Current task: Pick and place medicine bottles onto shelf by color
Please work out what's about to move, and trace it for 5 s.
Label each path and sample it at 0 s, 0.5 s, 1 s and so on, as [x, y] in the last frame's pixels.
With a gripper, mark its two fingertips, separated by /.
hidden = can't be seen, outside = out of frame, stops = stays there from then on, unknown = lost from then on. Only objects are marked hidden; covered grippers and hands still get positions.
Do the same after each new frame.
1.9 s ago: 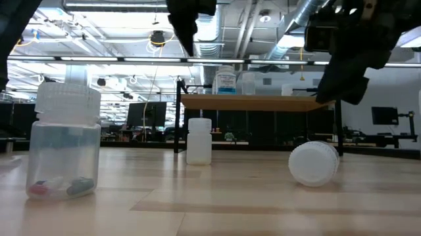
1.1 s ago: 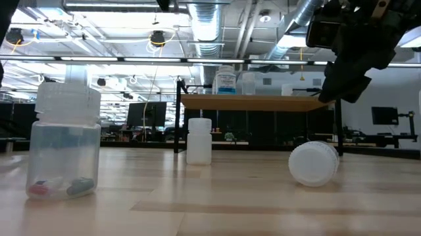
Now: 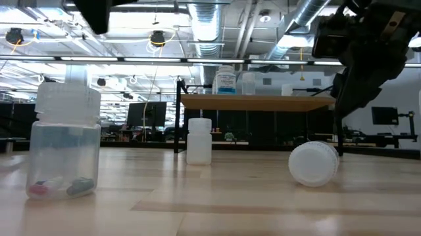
translucent bottle with coloured pills: [64, 141] [64, 141] [64, 141] [79, 128] [150, 90] [234, 64] [248, 66] stops
robot's left gripper: [100, 29]/[74, 1] [100, 55]/[75, 17] [94, 121]/[54, 114] [95, 120]/[70, 117] [173, 63]/[166, 57] [239, 58]/[240, 56] [249, 60]/[251, 58] [245, 65]/[247, 63] stops
robot's right gripper: [341, 109]/[336, 117] [342, 110]/[338, 118] [344, 111]/[339, 119] [344, 111]/[339, 120] [351, 101]/[345, 111] [370, 71]/[360, 85] [390, 67]/[377, 83] [368, 72]/[359, 86] [366, 77]/[358, 90] [366, 77]/[358, 90] [370, 76]/[361, 90]

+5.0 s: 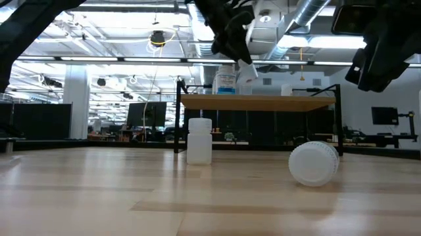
translucent bottle with coloured pills: [247, 69] [248, 74] [250, 77] [246, 80] [245, 83] [235, 84] [230, 88] stops
robot's left gripper: [246, 65]/[249, 63] [250, 73]/[253, 72] [249, 72]/[252, 71] [247, 74]/[250, 73] [246, 79]/[250, 78] [249, 74]/[254, 75] [232, 63]/[232, 62] [204, 51]/[200, 48] [186, 22]/[185, 17] [147, 22]/[145, 16] [147, 65]/[149, 63]
robot's right gripper: [370, 76]/[361, 90] [373, 79]/[363, 92] [377, 85]/[367, 97] [377, 85]/[367, 97] [377, 85]/[367, 97] [377, 86]/[368, 98] [377, 86]/[367, 98] [309, 80]/[307, 89] [261, 52]/[262, 57] [247, 29]/[250, 33] [244, 32]/[247, 35]

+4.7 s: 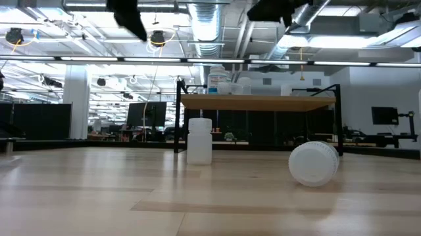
robot's left gripper: [147, 42]/[146, 38] [155, 64]/[158, 61] [152, 73]/[155, 71] [153, 73]/[155, 70] [153, 73]/[155, 70] [153, 73]/[155, 70] [153, 73]/[155, 71] [153, 73]/[155, 71] [149, 78]/[150, 77] stops
robot's right gripper: [247, 16]/[250, 20] [240, 48]/[243, 49] [234, 73]/[236, 74] [231, 73]/[234, 73] [228, 76]/[230, 77] [233, 67]/[235, 67] [240, 58]/[237, 61] [237, 55]/[230, 59] [234, 65]/[228, 69] [231, 65]/[225, 64] [243, 77]/[238, 73]

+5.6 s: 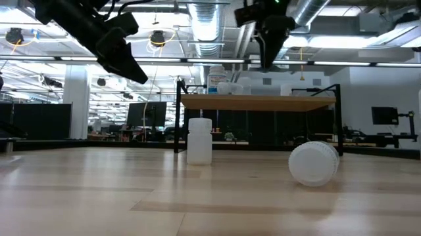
robot's right gripper: [269, 69]/[265, 67] [235, 81]/[233, 75] [232, 82]/[230, 74] [234, 88]/[233, 81] [233, 87]/[230, 79] [236, 88]/[231, 80] [236, 89]/[232, 81] [235, 90]/[233, 83] [231, 88]/[236, 84] [231, 89]/[240, 87] [225, 77]/[233, 74]

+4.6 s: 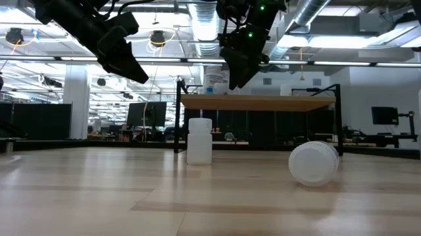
translucent bottle with coloured pills: [224, 88] [226, 88] [232, 88] [239, 88] [242, 88] [243, 88] [250, 76] [258, 64] [258, 64] [250, 77] [247, 81]
robot's right gripper: [232, 89]/[241, 87] [226, 78]/[230, 74] [230, 92]/[228, 88] [234, 94]/[232, 88] [237, 95]/[235, 89] [237, 93]/[236, 91] [241, 58]/[243, 57] [264, 51]/[268, 53] [251, 52]/[256, 55] [243, 69]/[249, 70] [240, 72]/[246, 74]

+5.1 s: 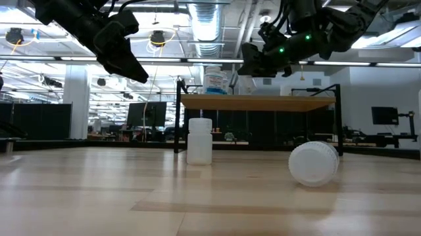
robot's left gripper: [146, 82]/[147, 79] [146, 82]/[147, 78] [146, 82]/[147, 78] [150, 77]/[152, 73] [177, 48]/[182, 43] [202, 74]/[208, 73] [197, 76]/[201, 79] [199, 73]/[204, 77] [203, 70]/[208, 73] [200, 69]/[206, 73] [198, 71]/[202, 72]
robot's right gripper: [239, 73]/[247, 74] [238, 73]/[249, 75] [243, 45]/[254, 49] [253, 30]/[262, 34] [266, 27]/[271, 30] [280, 42]/[283, 43] [283, 45]/[287, 45] [283, 45]/[286, 45] [283, 45]/[286, 45] [284, 45]/[287, 46] [286, 47]/[289, 47]

